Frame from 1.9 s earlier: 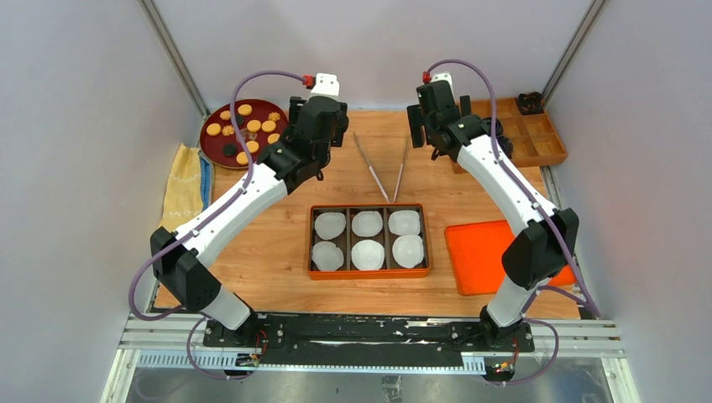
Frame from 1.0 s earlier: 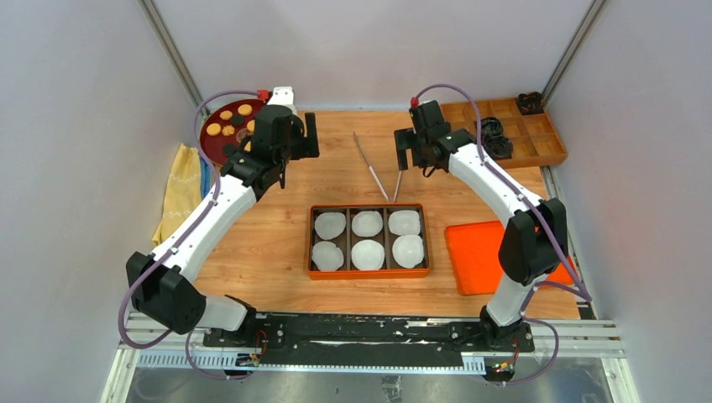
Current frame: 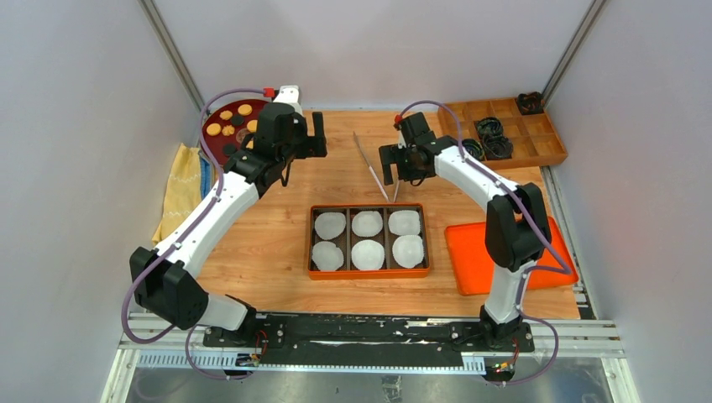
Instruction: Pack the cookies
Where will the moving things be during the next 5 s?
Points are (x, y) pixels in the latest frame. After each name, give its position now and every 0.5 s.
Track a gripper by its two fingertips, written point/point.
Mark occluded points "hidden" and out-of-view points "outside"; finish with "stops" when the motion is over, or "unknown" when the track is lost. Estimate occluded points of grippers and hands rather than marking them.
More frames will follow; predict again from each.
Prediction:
metal tongs: (386, 168) (386, 168) (386, 168) (383, 156) (388, 156) (399, 155) (405, 139) (410, 146) stops
dark red round plate: (244, 134) (244, 134) (244, 134) (244, 134) (244, 134) (244, 134) (244, 134) (244, 134) (244, 134) (244, 134) (289, 154)
dark chocolate cookie: hidden hidden hidden hidden hidden hidden hidden hidden (266, 147) (266, 147) (315, 161)
round golden cookie: (251, 146) (251, 146) (251, 146) (251, 146) (251, 146) (251, 146) (251, 146) hidden hidden hidden (320, 170)
robot's left gripper: (291, 139)/(324, 138) (290, 141)/(323, 140) (288, 141)/(322, 141) (288, 142)/(322, 142) (290, 144)/(323, 144) (294, 147)/(326, 147) (288, 142)/(319, 138) (285, 140)/(293, 138) (271, 153)/(271, 153) (266, 155)/(266, 155) (327, 165)/(327, 165)
robot's right gripper: (385, 183)/(413, 178) (376, 182)/(403, 178) (374, 173)/(401, 169) (372, 165)/(399, 163) (383, 164)/(395, 163) (397, 165)/(410, 161) (405, 149)/(420, 145) (408, 165)/(421, 162) (407, 155)/(420, 153) stops

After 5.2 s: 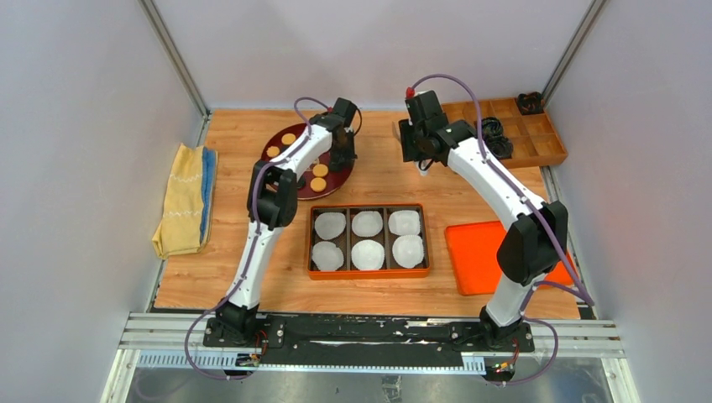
metal tongs: (414, 147) (414, 152) (409, 157) (390, 165) (374, 169) (370, 164) (370, 165) (374, 164) (375, 182) (359, 223) (354, 233)
dark red round plate: (307, 161) (328, 164) (345, 166) stops
round golden cookie: hidden hidden hidden (357, 150) (357, 150) (357, 150) (355, 150) (359, 151) (356, 163) (332, 207) (328, 220)
dark chocolate cookie: (334, 167) (352, 168) (366, 169) (366, 169) hidden hidden hidden hidden (366, 169) hidden (366, 169)
round golden cookie: (320, 170) (339, 173) (354, 176) (353, 176) (353, 176) (353, 176) (353, 176) (353, 176) (353, 176) hidden (353, 176)
robot's left gripper: (348, 166)/(348, 166) (374, 167)/(375, 167) (360, 150)/(374, 150) (318, 136)/(335, 134) (306, 157)/(326, 155) (304, 164)/(324, 161) (304, 169)/(325, 168) (296, 168)/(315, 165) (278, 152)/(296, 145) (281, 171)/(297, 163) (282, 172)/(298, 163)
robot's right gripper: (407, 155)/(421, 153) (406, 161)/(419, 159) (408, 162)/(422, 160) (379, 176)/(394, 171) (370, 176)/(385, 171) (367, 172)/(379, 168) (365, 175)/(376, 171) (374, 166)/(386, 162) (370, 197)/(382, 191) (357, 230)/(368, 221) (356, 244)/(366, 234)

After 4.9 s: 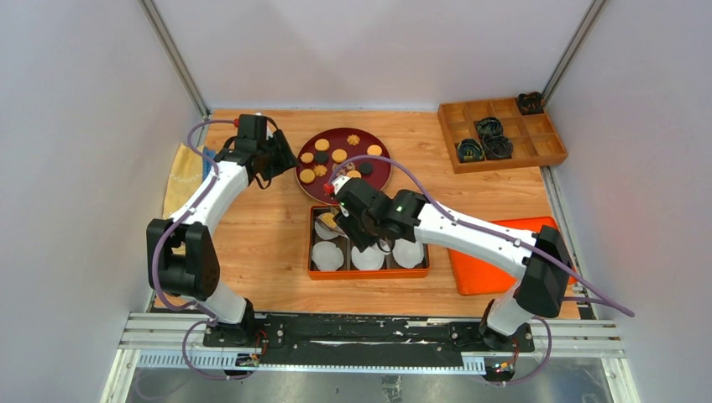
metal tongs: (354, 233) (357, 235) (354, 230) (356, 210) (357, 189) (357, 175) stops
robot's right gripper: (355, 241)/(365, 231) (358, 245)/(370, 235) (354, 239)/(367, 227) (352, 215)/(364, 205) (359, 186)/(372, 180) (355, 183)/(368, 177) (353, 182)/(364, 176) (361, 169)/(373, 164) (360, 182)/(371, 177) stops

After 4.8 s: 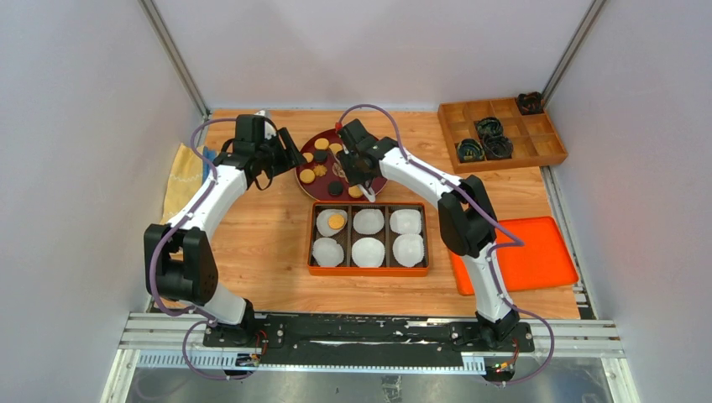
metal tongs: (354, 175) (361, 178) (368, 182) (371, 182) (368, 181) (366, 178) (366, 171) stops
round golden cookie: (336, 148) (342, 154) (348, 159) (351, 162) (351, 159) (350, 157) (351, 157) hidden hidden hidden hidden
robot's right gripper: (353, 181)/(364, 177) (364, 173)/(375, 169) (382, 192)/(393, 187) (371, 187)/(382, 182) (368, 187)/(378, 183) (367, 186)/(379, 181) (364, 180)/(376, 175) (366, 182)/(378, 177) stops

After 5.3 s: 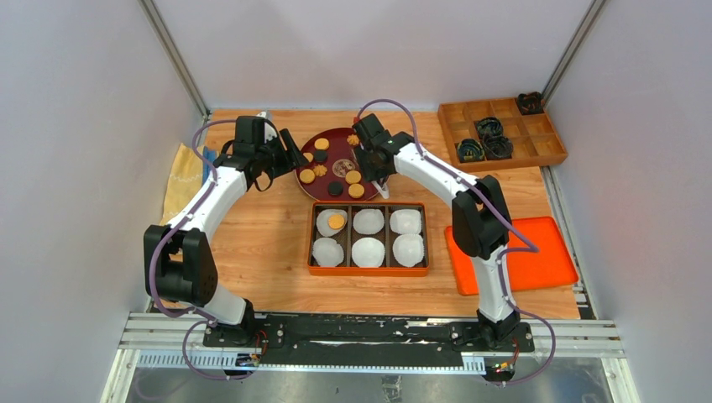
metal tongs: (370, 170) (373, 168) (379, 170) (388, 220) (392, 233) (387, 222) (382, 204) (383, 195) (383, 187) (378, 185) (385, 182)
round golden cookie: hidden (360, 151) (361, 153) (369, 203) (373, 222) stops
robot's right gripper: (369, 179)/(380, 175) (370, 177)/(381, 174) (377, 171)/(389, 167) (391, 230)/(403, 223) (393, 244)/(405, 237) (387, 235)/(400, 228) (380, 203)/(392, 197) (388, 197)/(399, 192) (383, 198)/(395, 193) (378, 193)/(389, 189) (383, 182)/(395, 178)

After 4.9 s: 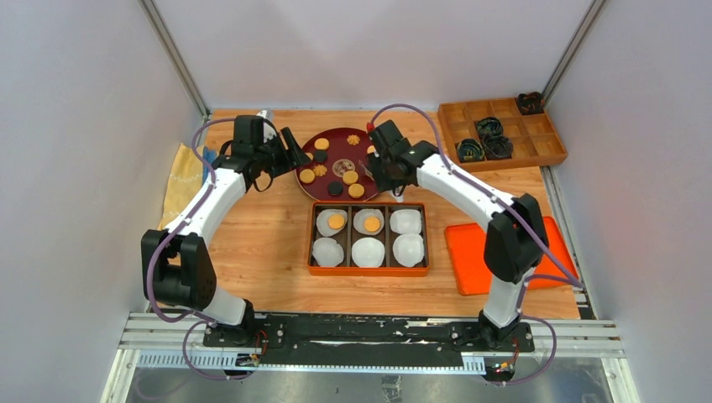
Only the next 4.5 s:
metal tongs: (383, 178) (403, 210) (419, 235) (421, 237) (419, 234) (398, 211) (368, 196) stops
dark chocolate cookie: (370, 167) (390, 194) (406, 217) (410, 224) stops
robot's right gripper: (381, 186)/(393, 182) (403, 194)/(416, 190) (417, 244)/(430, 239) (423, 245)/(436, 241) (419, 240)/(433, 235) (384, 202)/(397, 197) (364, 201)/(377, 194) (365, 207)/(378, 200) (366, 202)/(377, 197) (372, 187)/(385, 181)

